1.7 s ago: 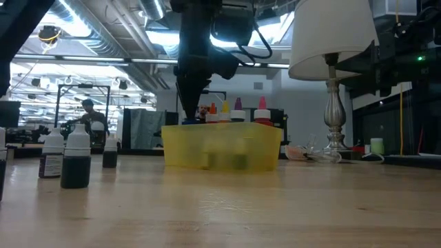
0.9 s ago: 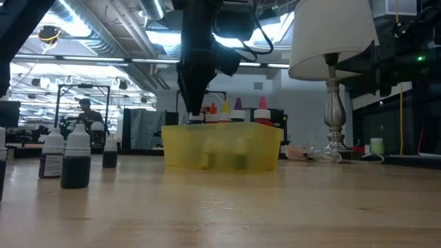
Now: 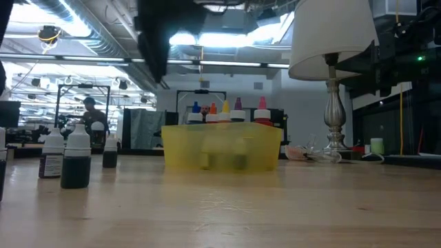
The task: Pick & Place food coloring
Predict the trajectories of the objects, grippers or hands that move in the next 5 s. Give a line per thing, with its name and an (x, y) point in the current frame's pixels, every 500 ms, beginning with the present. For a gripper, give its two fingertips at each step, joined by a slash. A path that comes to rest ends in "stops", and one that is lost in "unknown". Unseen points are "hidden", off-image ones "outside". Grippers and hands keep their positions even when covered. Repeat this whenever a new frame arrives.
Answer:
small dark dropper bottle: (110, 151) (110, 151) (110, 151) (110, 151) (124, 138) (154, 110) (185, 96) (205, 114) (206, 132) (207, 149) (207, 152)
robot's left gripper: (163, 82)/(167, 77) (122, 120)/(119, 120) (117, 142)/(113, 147) (121, 147)/(116, 151) (118, 149)/(117, 150) (132, 126)/(132, 126) (187, 89)/(188, 88) (204, 122)/(205, 122) (208, 138)/(209, 139) (212, 141)/(214, 142) (211, 128)/(215, 129)

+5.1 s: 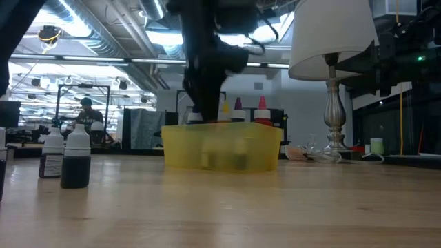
small dark green dropper bottle: (76, 158) (76, 158) (76, 158) (76, 158) (76, 158) (81, 157) (112, 129) (162, 90) (194, 99) (200, 126) (194, 143)
robot's left gripper: (211, 122)/(215, 122) (181, 77)/(174, 66) (130, 108)/(100, 98) (117, 153)/(78, 159) (122, 162)/(83, 173) (116, 165)/(87, 171) (113, 157)/(104, 158) (168, 100)/(165, 97) (196, 99)/(197, 98) (201, 124)/(202, 124) (197, 139)/(198, 140)

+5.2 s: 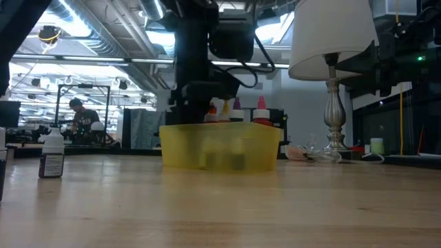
small purple-labeled dropper bottle: (52, 154) (52, 154) (52, 154) (52, 154) (52, 154) (52, 154) (52, 154) (52, 154) (62, 147) (109, 111) (174, 92)
robot's left gripper: (192, 146)/(194, 147) (193, 148)/(196, 149) (194, 138)/(200, 139) (191, 100)/(195, 97) (130, 83)/(121, 73) (85, 124)/(58, 122) (75, 151)/(42, 157) (69, 152)/(47, 156) (69, 153)/(59, 154) (111, 113)/(107, 112) (170, 90)/(170, 89)

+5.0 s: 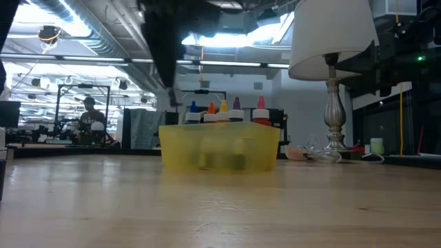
small purple-labeled dropper bottle: (174, 92) (195, 113) (195, 136) (196, 147) (195, 151) stops
robot's left gripper: (170, 90)/(170, 89) (195, 107)/(195, 107) (193, 129)/(193, 129) (197, 139)/(197, 139) (194, 146)/(194, 147) (197, 127)/(198, 127) (192, 79)/(189, 73) (134, 48)/(104, 25) (79, 43)/(39, 9) (51, 97)/(2, 82) (34, 153)/outside

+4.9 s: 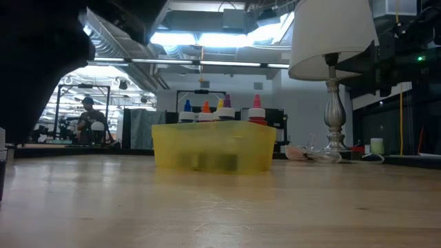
small dark labeled dropper bottle: (1, 163) (1, 163) (12, 152) (71, 99) (123, 61) (152, 85) (182, 109) (173, 132) (177, 138) (172, 150) (173, 151)
robot's left gripper: (34, 148)/outside (22, 171)/outside (12, 175)/outside (47, 128)/(37, 126) (132, 58)/(130, 54) (172, 74)/(172, 73) (181, 107)/(183, 107) (171, 124)/(173, 125) (177, 129)/(179, 130) (170, 144)/(172, 145) (169, 141)/(174, 143)

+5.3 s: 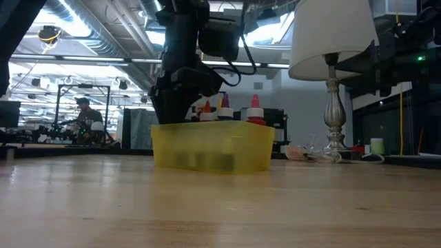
robot's left gripper: (170, 136)/(176, 137) (169, 105)/(172, 102) (94, 53)/(46, 34) outside outside outside outside outside outside outside outside

